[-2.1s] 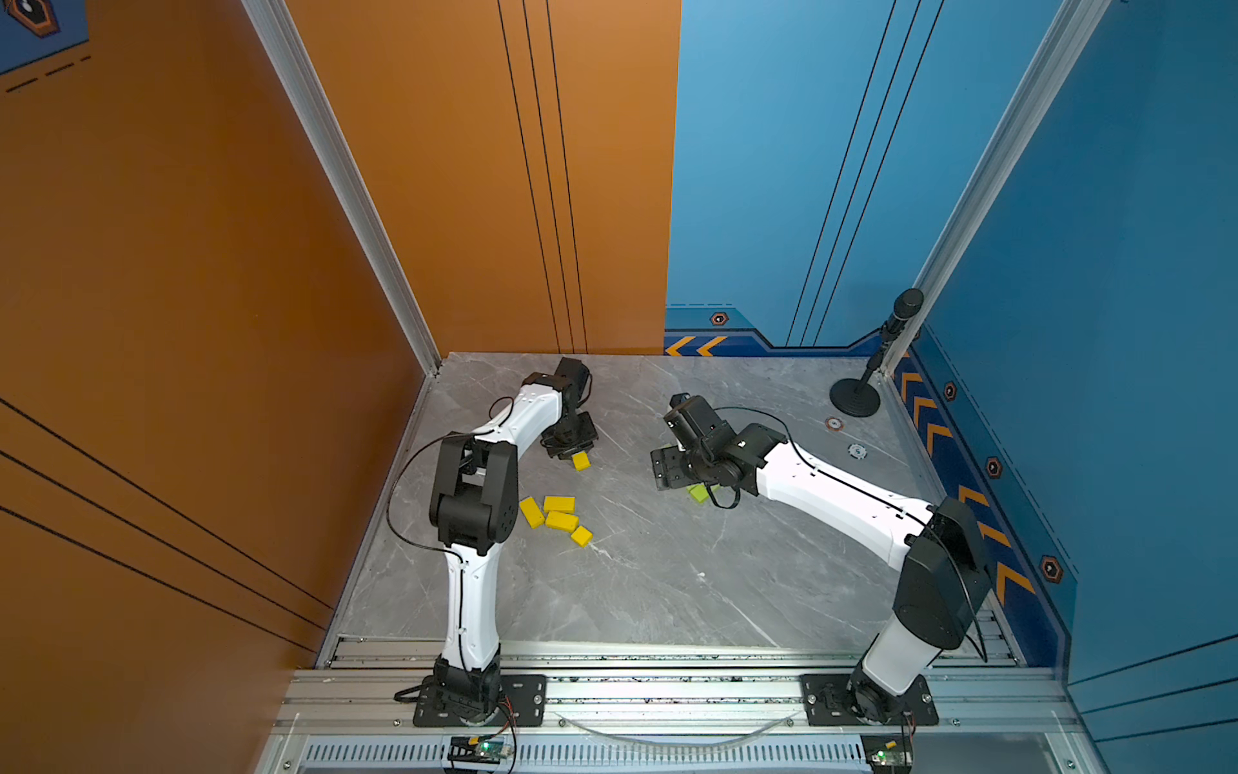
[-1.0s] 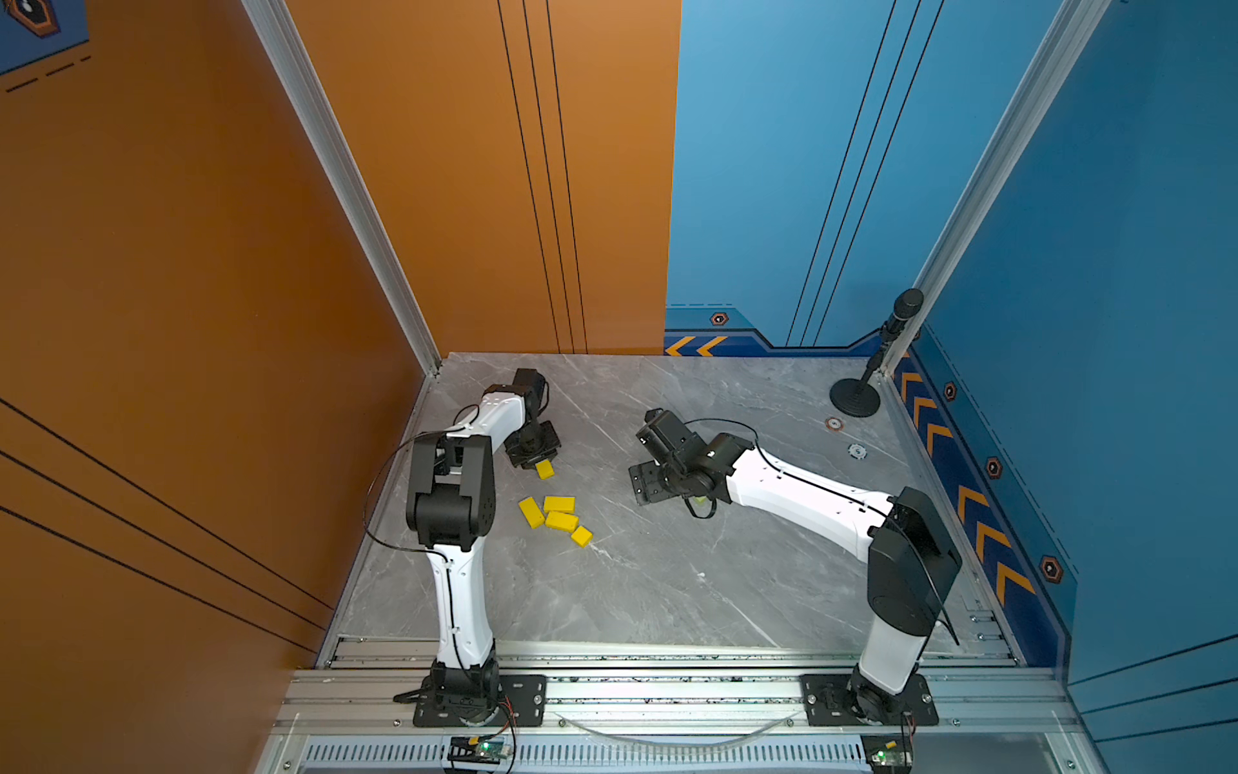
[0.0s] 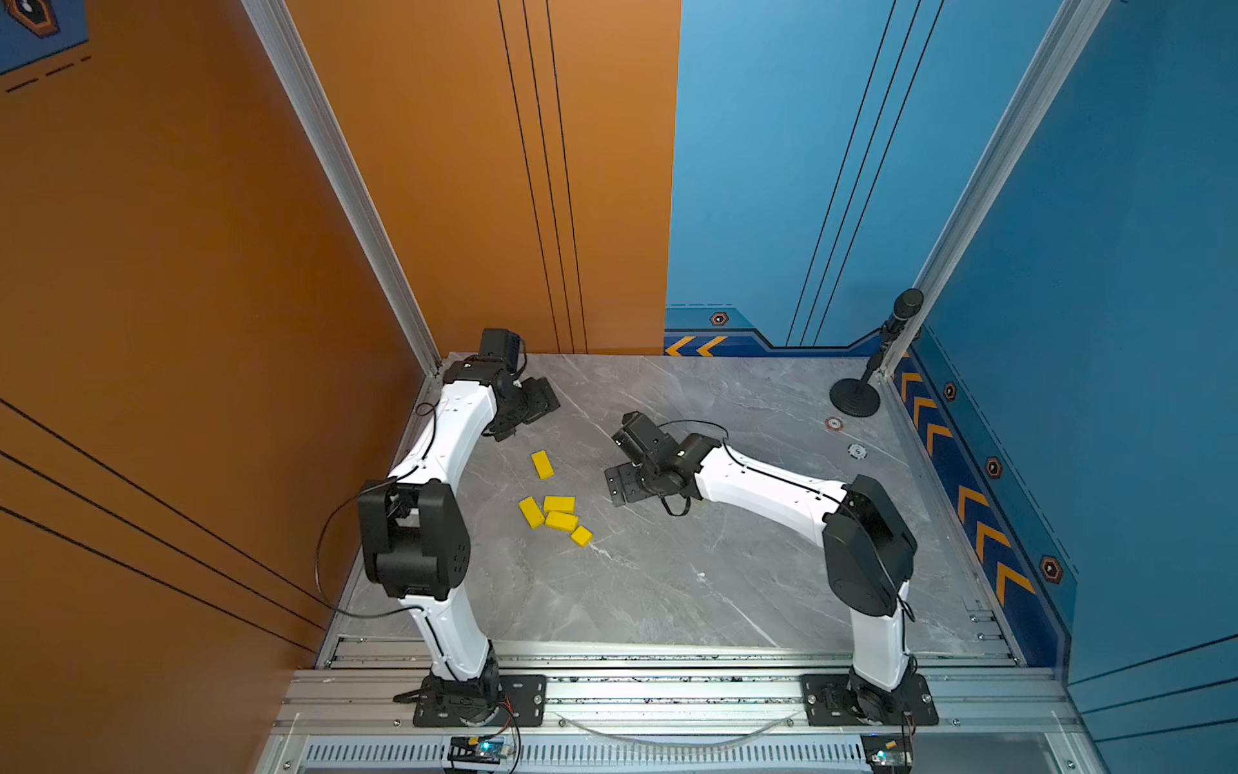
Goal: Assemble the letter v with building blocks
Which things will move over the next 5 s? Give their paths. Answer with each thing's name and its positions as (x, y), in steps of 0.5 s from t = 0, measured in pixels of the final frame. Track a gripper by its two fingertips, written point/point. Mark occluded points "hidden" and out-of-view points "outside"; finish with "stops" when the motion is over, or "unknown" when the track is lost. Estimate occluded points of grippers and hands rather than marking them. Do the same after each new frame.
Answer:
yellow rectangular block: (559, 503) (559, 503) (557, 507) (536, 515) stops
robot's left gripper: (516, 428)/(554, 406) (485, 488)/(514, 450) (481, 505)/(507, 464) (469, 509)/(495, 467) (479, 512)/(501, 470) (481, 514)/(500, 472) (484, 522)/(502, 478) (484, 522)/(501, 478) (484, 521)/(500, 478) (491, 514)/(504, 471) (492, 509)/(502, 466)
robot's right gripper: (612, 487)/(656, 474) (578, 491)/(620, 477) (571, 492)/(612, 477) (549, 520)/(590, 499) (538, 514)/(582, 497) (553, 539)/(590, 506) (545, 562)/(573, 524) (547, 548)/(565, 522) (553, 539)/(562, 528) (569, 499)/(580, 493) (555, 487)/(567, 482)

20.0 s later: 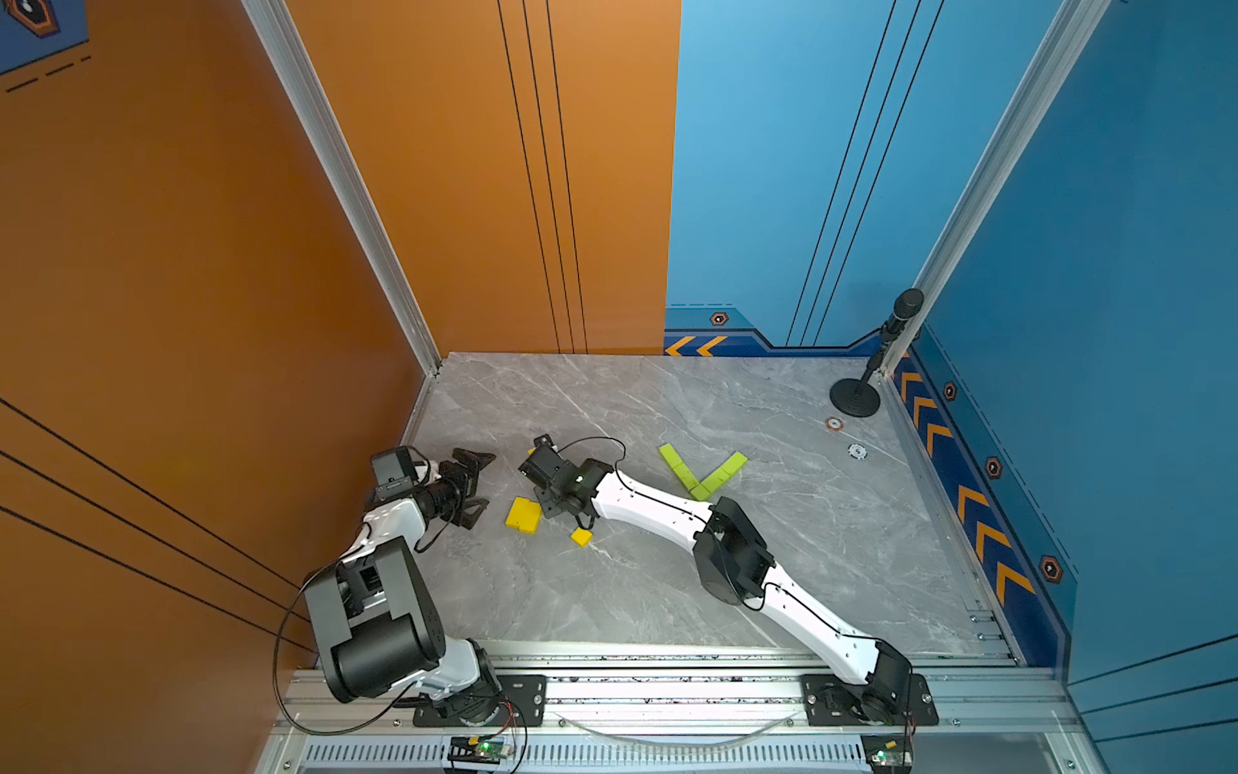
robot's left gripper: (487, 499)/(493, 457) (487, 499)/(493, 457) (487, 499)/(493, 457) (487, 499)/(493, 457) (487, 499)/(493, 457) (487, 499)/(493, 457) (486, 499)/(492, 457) (486, 499)/(492, 457) (486, 499)/(492, 457) (487, 499)/(493, 457) (504, 482)/(516, 441)
robot's right gripper: (552, 494)/(565, 488) (552, 494)/(565, 488) (550, 494)/(566, 487) (552, 493)/(566, 486) (551, 492)/(565, 486) (552, 491)/(565, 485) (552, 491)/(565, 485) (551, 492)/(567, 485) (549, 493)/(571, 483) (557, 510)/(587, 491) (592, 519)/(632, 489)

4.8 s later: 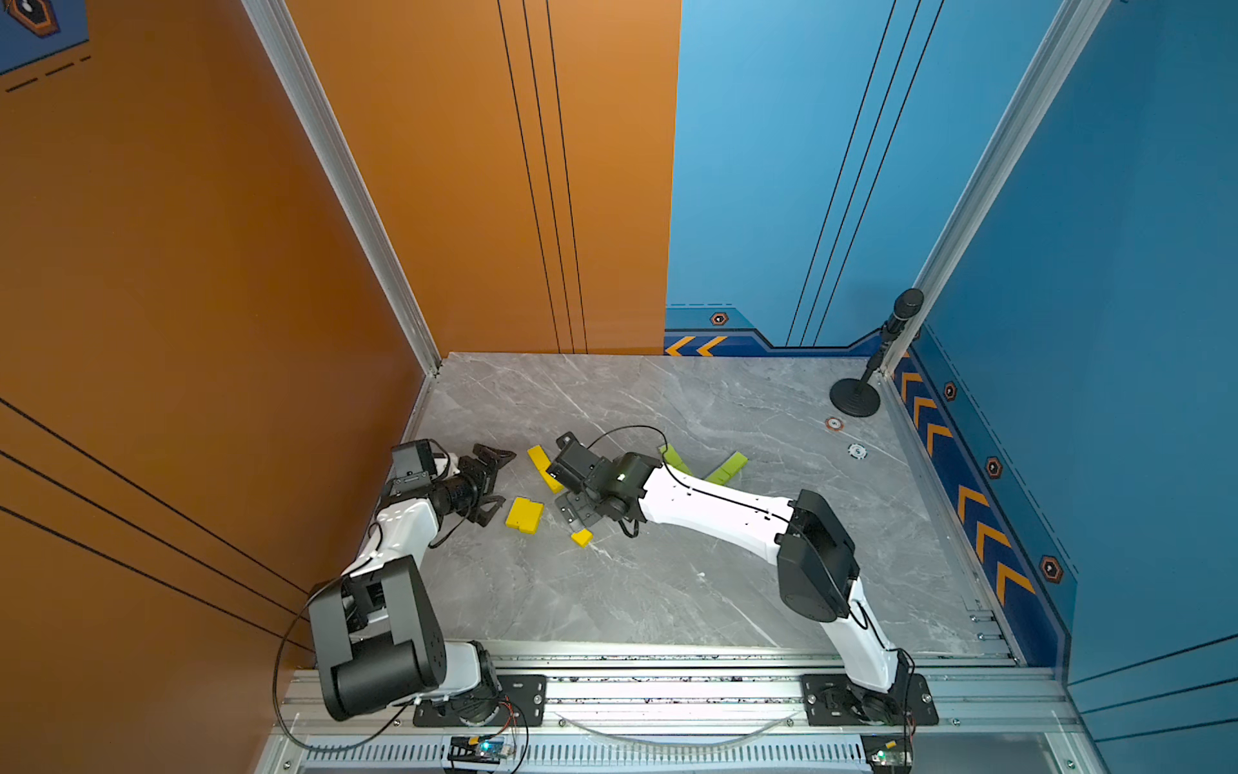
robot's left gripper: (504, 496)/(514, 455) (510, 498)/(520, 455) (508, 521)/(516, 476) (506, 520)/(515, 475) (502, 518)/(510, 474) (497, 507)/(507, 464) stops
robot's right gripper: (573, 506)/(614, 478) (607, 549)/(639, 519) (584, 557)/(612, 530) (576, 552)/(598, 532) (575, 541)/(589, 530) (564, 522)/(576, 515) (561, 505)/(575, 496) (563, 511)/(582, 498) (568, 516)/(585, 504) (563, 513)/(579, 502) (562, 507)/(574, 500)

